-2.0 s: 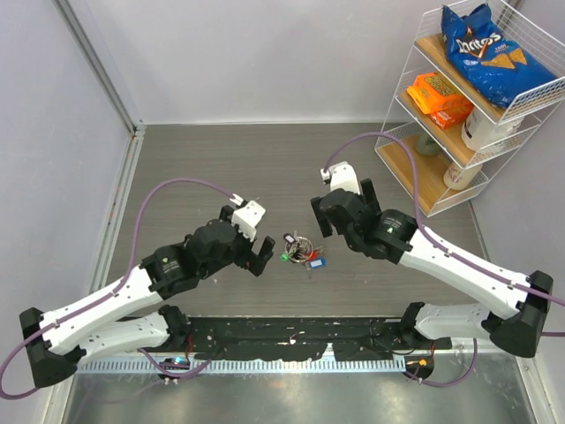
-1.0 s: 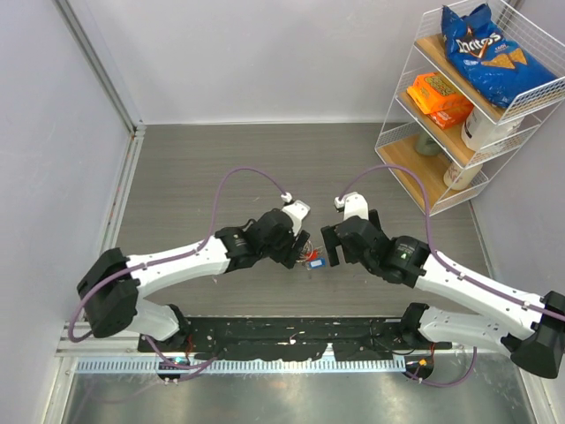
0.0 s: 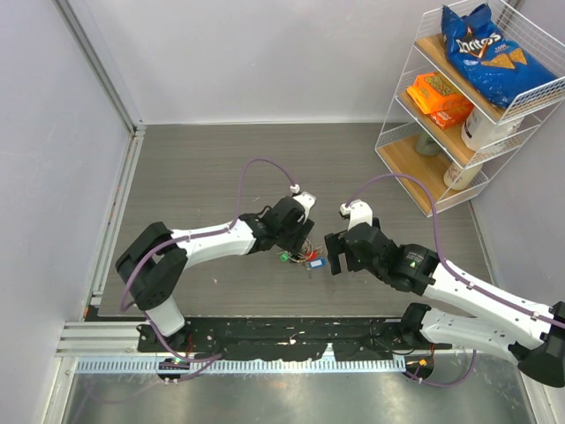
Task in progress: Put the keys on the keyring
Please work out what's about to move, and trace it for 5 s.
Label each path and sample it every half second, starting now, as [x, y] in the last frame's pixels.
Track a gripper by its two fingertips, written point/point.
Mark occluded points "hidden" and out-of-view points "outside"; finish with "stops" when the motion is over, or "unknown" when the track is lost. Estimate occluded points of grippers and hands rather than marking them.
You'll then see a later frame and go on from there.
metal keyring with colored tagged keys: [299, 248] [299, 248] [298, 248] [280, 238] [269, 256] [275, 261] [300, 254] [312, 248] stops
key with blue tag: [315, 265] [315, 265] [315, 265] [313, 265] [313, 265] [313, 265] [323, 267] [333, 269] stops
robot's left gripper: [285, 234]/[301, 244] [292, 244]/[301, 249] [294, 246]/[295, 246] [291, 208]/[291, 208] [273, 222]/[273, 222] [287, 244]/[287, 244] [296, 222]/[316, 236] [278, 237]/[300, 250] [277, 240]/[296, 251] [279, 233]/[297, 243] [270, 216]/[289, 222]
robot's right gripper: [329, 257]/[359, 246] [328, 258]/[358, 246] [328, 258]/[358, 246] [328, 258]/[358, 247] [327, 260]/[356, 249] [327, 262]/[357, 251] [329, 263]/[358, 252] [327, 265]/[357, 254] [322, 262]/[350, 253] [316, 261]/[344, 252] [315, 262]/[338, 255]

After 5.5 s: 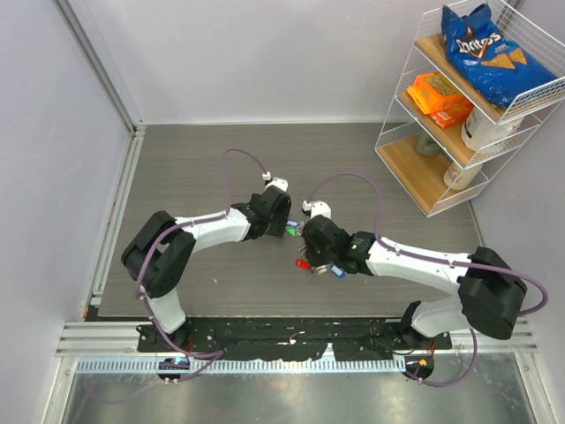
metal keyring with colored tagged keys: [308, 246] [308, 246] [310, 245] [316, 240] stops
robot's left gripper: [259, 221]/[278, 227] [258, 228]/[278, 233] [261, 228]/[281, 233] [262, 233]/[282, 238] [262, 235]/[283, 241] [255, 236]/[277, 243] [248, 243]/[269, 251] [241, 249]/[262, 259] [242, 252]/[262, 264] stops
robot's right gripper: [308, 255]/[309, 255] [301, 258]/[302, 258] [311, 256]/[312, 256] [333, 252]/[334, 252] [311, 243]/[323, 241] [302, 243]/[314, 240] [301, 237]/[311, 224] [305, 254]/[305, 237] [306, 252]/[302, 239] [302, 249]/[298, 239] [301, 249]/[298, 240]

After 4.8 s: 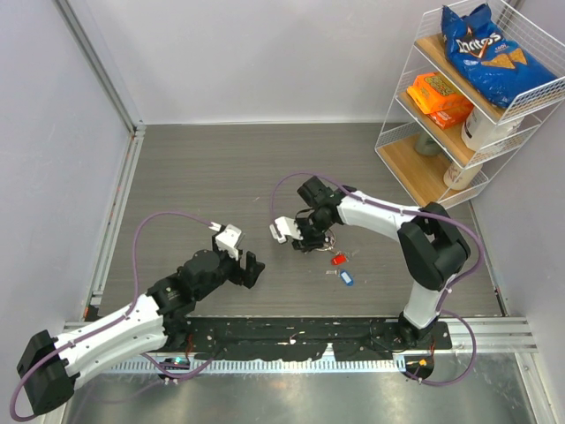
metal keyring with colored tagged keys: [319, 239] [319, 239] [319, 239] [319, 239] [313, 243] [302, 251] [292, 255] [282, 247] [281, 234] [277, 243] [275, 250]
robot's left gripper: [243, 251]/[264, 263] [243, 251]/[264, 263] [242, 250]/[264, 263] [242, 250]/[264, 263] [242, 250]/[264, 262] [246, 249]/[265, 264] [252, 239]/[267, 259] [259, 234]/[274, 253] [260, 222]/[277, 239] [262, 213]/[281, 230] [270, 217]/[281, 227]
robot's right gripper: [303, 252]/[299, 243] [300, 248]/[297, 240] [300, 249]/[297, 242] [300, 249]/[298, 244] [297, 247]/[297, 246] [290, 237]/[290, 236] [287, 232]/[287, 231] [283, 214]/[283, 213] [276, 209]/[277, 208] [270, 213]/[271, 212] [268, 213]/[269, 212]

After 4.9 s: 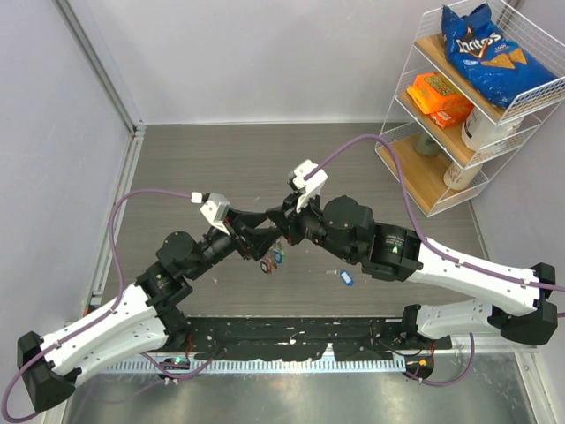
metal keyring with colored tagged keys: [274, 250] [281, 251] [276, 249] [270, 253] [265, 255] stops
robot's left gripper: [267, 215]/[281, 229] [277, 223]/[278, 224] [272, 225]/[273, 226] [270, 238]/[270, 239] [267, 237]/[268, 238] stops
robot's right gripper: [268, 212]/[269, 211] [268, 214]/[269, 213] [268, 224]/[289, 205] [282, 225]/[307, 195] [281, 230]/[303, 211] [265, 230]/[278, 219] [262, 229]/[271, 222] [260, 227]/[265, 223] stops

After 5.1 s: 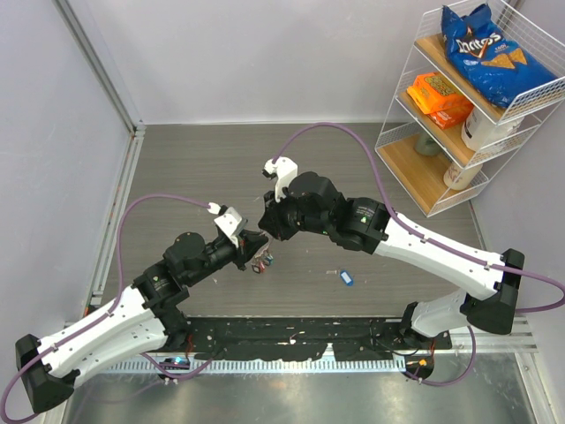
robot's left gripper: [266, 236]/[266, 236] [266, 236]/[267, 237] [262, 228]/[271, 239] [264, 227]/[273, 237] [265, 224]/[272, 232] [268, 225]/[269, 226] [262, 225]/[262, 226] [261, 223]/[267, 230] [258, 222]/[265, 231] [262, 226]/[263, 227] [262, 225]/[262, 225]

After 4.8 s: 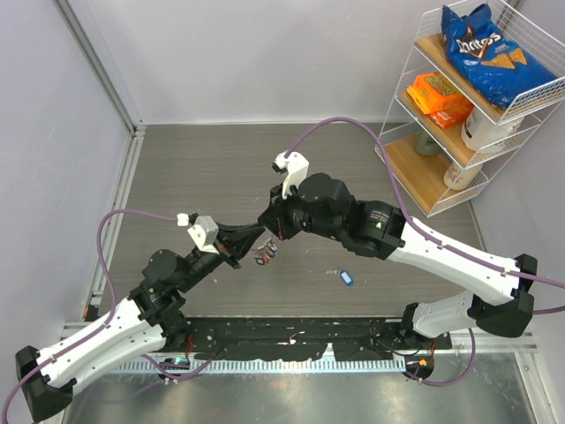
metal keyring with colored tagged keys: [265, 247] [263, 246] [258, 240] [251, 239] [244, 237] stops
robot's left gripper: [263, 225]/[263, 226] [260, 223]/[261, 223] [254, 220]/[255, 220] [245, 217]/[246, 217] [237, 213]/[237, 213] stops
robot's right gripper: [260, 220]/[261, 219] [258, 218]/[259, 218] [268, 213]/[280, 205] [308, 246]/[326, 239] [325, 265]/[345, 261] [331, 269]/[346, 267] [333, 268]/[344, 268] [335, 268]/[343, 267] [337, 266]/[340, 266] [339, 268]/[342, 268] [342, 265]/[343, 265]

